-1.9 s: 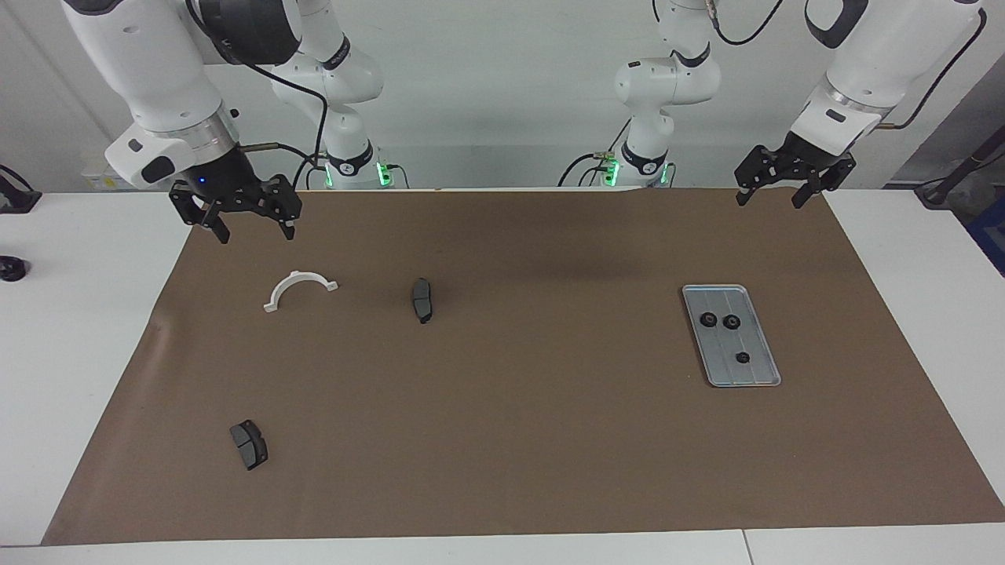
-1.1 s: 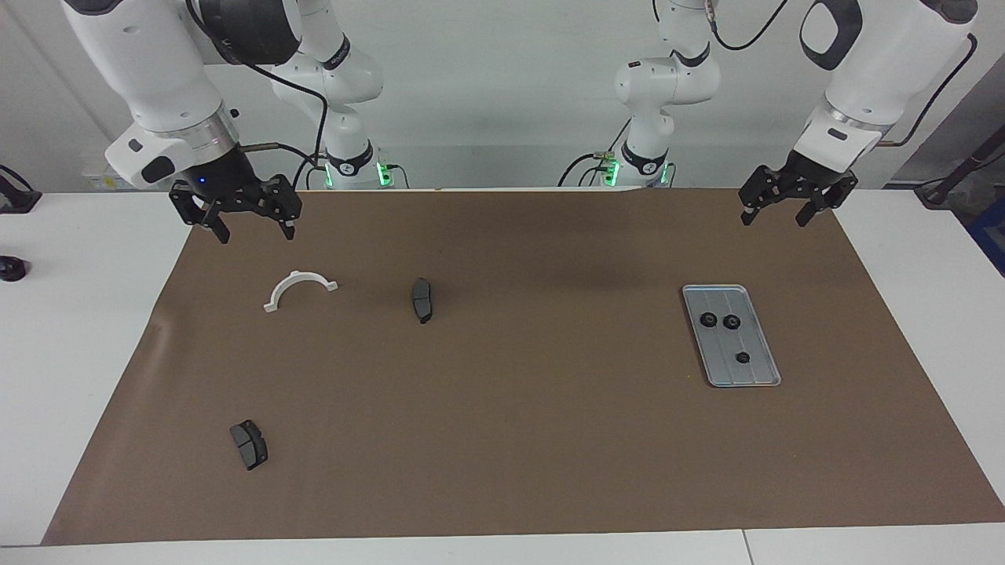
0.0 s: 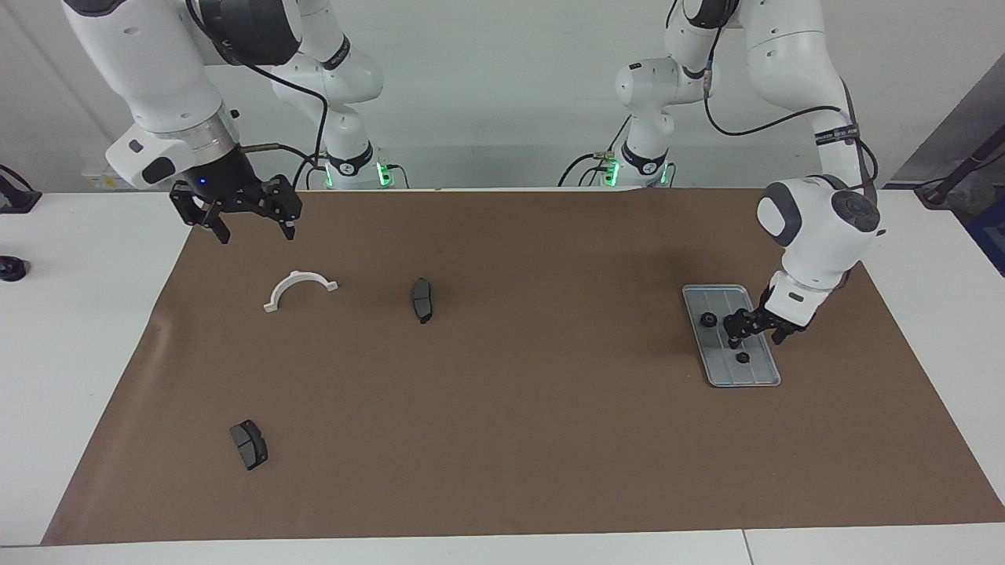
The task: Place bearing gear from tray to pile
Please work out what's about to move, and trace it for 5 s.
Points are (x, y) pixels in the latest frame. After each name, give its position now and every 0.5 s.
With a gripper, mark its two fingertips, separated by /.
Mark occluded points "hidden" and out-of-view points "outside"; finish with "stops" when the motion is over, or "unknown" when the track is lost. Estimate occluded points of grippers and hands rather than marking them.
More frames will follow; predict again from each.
small black bearing gear: (743, 358) (743, 358) (743, 358) (742, 356) (739, 348) (646, 344) (545, 366) (524, 366) stops
robot's left gripper: (733, 354)/(773, 349) (734, 362)/(758, 360) (732, 362)/(754, 360) (740, 362)/(750, 361) (740, 354)/(750, 353) (632, 348)/(642, 345) (534, 373)/(543, 370) (519, 372)/(531, 369) (518, 367)/(555, 356) (639, 344)/(671, 322) (718, 335)/(745, 310)
robot's right gripper: (228, 239)/(288, 235) (228, 239)/(288, 235) (228, 238)/(288, 235) (228, 238)/(288, 235) (230, 239)/(290, 235) (234, 240)/(293, 236) (233, 235)/(292, 232) (235, 230)/(293, 227) (241, 238)/(299, 234) (304, 301)/(359, 293) (406, 341)/(458, 334)

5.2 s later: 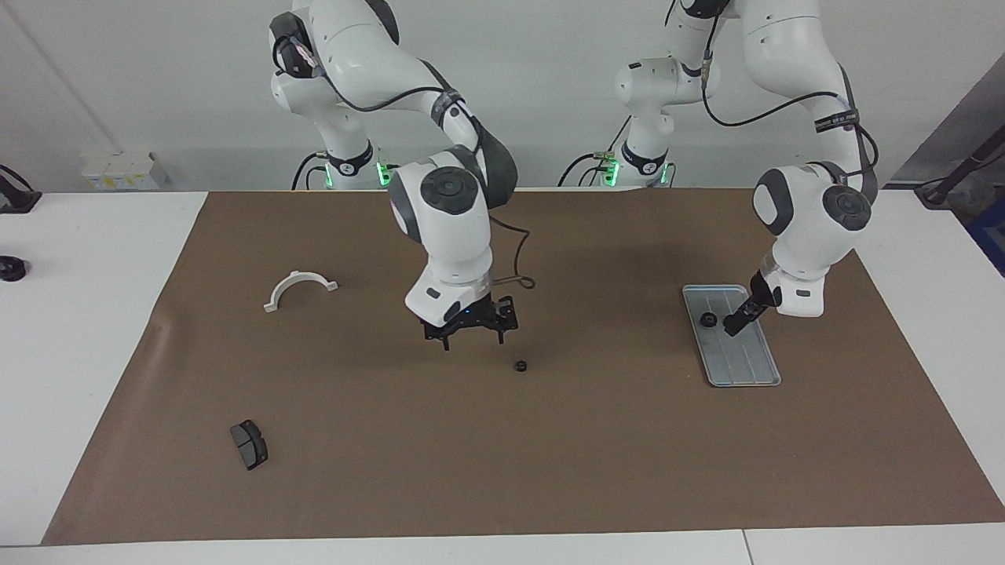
small black bearing gear: (521, 366) (521, 366) (521, 366) (521, 366) (521, 366) (521, 366) (521, 366) (521, 366) (520, 367) (494, 375) (399, 392)
black bearing gear: (732, 322) (732, 322) (732, 322) (732, 322) (735, 322) (739, 320) (737, 316) (733, 315) (731, 316) (704, 320) (606, 341)
robot's left gripper: (733, 333)/(758, 309) (724, 331)/(741, 315) (727, 329)/(742, 316) (728, 329)/(739, 319) (732, 328)/(741, 321) (748, 322)/(760, 314) (734, 321)/(746, 314) (733, 320)/(746, 313) (733, 320)/(745, 313) (697, 327)/(711, 321) (565, 343)/(580, 339)
robot's right gripper: (449, 347)/(498, 341) (492, 371)/(538, 365) (492, 369)/(534, 363) (498, 356)/(540, 350) (501, 357)/(531, 353) (506, 365)/(534, 360) (507, 369)/(528, 365) (512, 369)/(525, 367) (513, 368)/(524, 366) (479, 380)/(490, 378) (363, 396)/(376, 393)

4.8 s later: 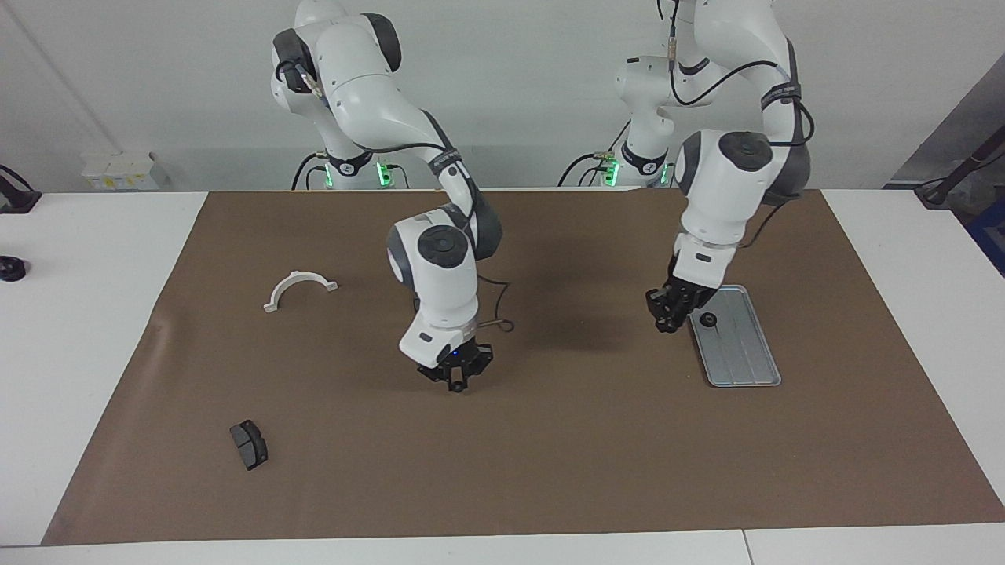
small black bearing gear: (457, 386) (316, 400) (276, 395) stops
black bearing gear: (666, 325) (521, 363) (503, 370) (501, 372) (501, 372) (501, 372) (501, 372) (501, 372) (501, 372) (488, 376) (431, 392)
robot's left gripper: (625, 332)/(640, 328) (516, 370)/(530, 366) (492, 377)/(508, 373) (502, 373)/(540, 360) (620, 346)/(654, 323) (716, 342)/(744, 317) (717, 330)/(740, 308) (712, 327)/(728, 311) (709, 326)/(721, 314) stops
robot's right gripper: (415, 393)/(428, 390) (307, 402)/(320, 398) (266, 397)/(279, 394) (254, 390)/(270, 385) (255, 389)/(299, 379) (381, 373)/(423, 366) (475, 365)/(513, 360) (476, 378)/(513, 373) (484, 375)/(513, 371) (490, 375)/(506, 373) (421, 398)/(439, 395)

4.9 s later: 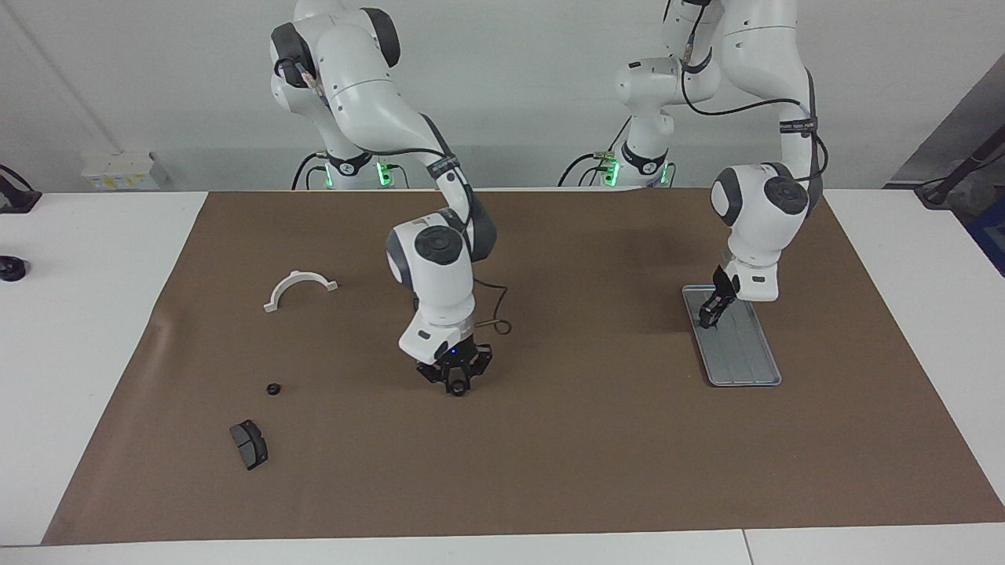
black bearing gear: (457, 388) (360, 402) (312, 412) (308, 422) (312, 426) stops
black bearing gear: (708, 320) (712, 319) (665, 324) (557, 346) (509, 361) stops
robot's left gripper: (707, 327)/(716, 318) (712, 324)/(722, 316) (636, 335)/(649, 329) (521, 356)/(535, 351) (499, 371)/(512, 367) (500, 370)/(517, 364) (504, 364)/(540, 351) (614, 338)/(656, 327) (714, 316)/(760, 314) (766, 276)/(817, 277) (745, 228)/(801, 231)
robot's right gripper: (449, 390)/(466, 387) (349, 405)/(368, 400) (290, 418)/(310, 413) (286, 426)/(310, 420) (289, 426)/(324, 416) (353, 411)/(385, 404) (392, 399)/(424, 393) (468, 376)/(498, 371) (500, 373)/(528, 367) (498, 372)/(518, 368) (486, 373)/(502, 371)

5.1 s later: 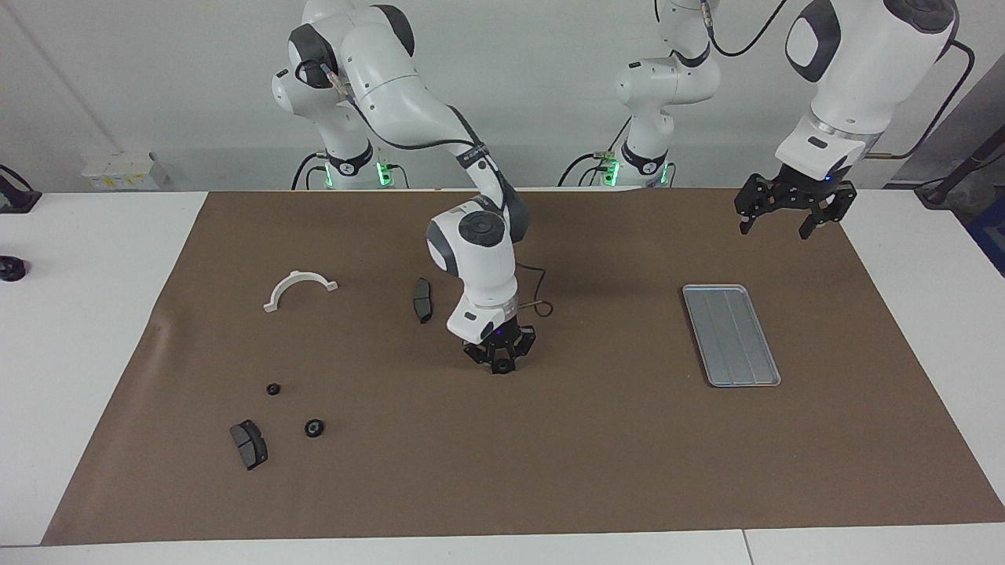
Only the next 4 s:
black bearing gear: (501, 366) (402, 360) (323, 353) (330, 339) stops
robot's right gripper: (464, 379)/(481, 376) (348, 385)/(366, 380) (316, 354)/(333, 350) (302, 341)/(336, 334) (269, 331)/(316, 323) (229, 269)/(285, 262) (189, 221)/(246, 218) (199, 218)/(258, 218) (202, 220)/(263, 217)

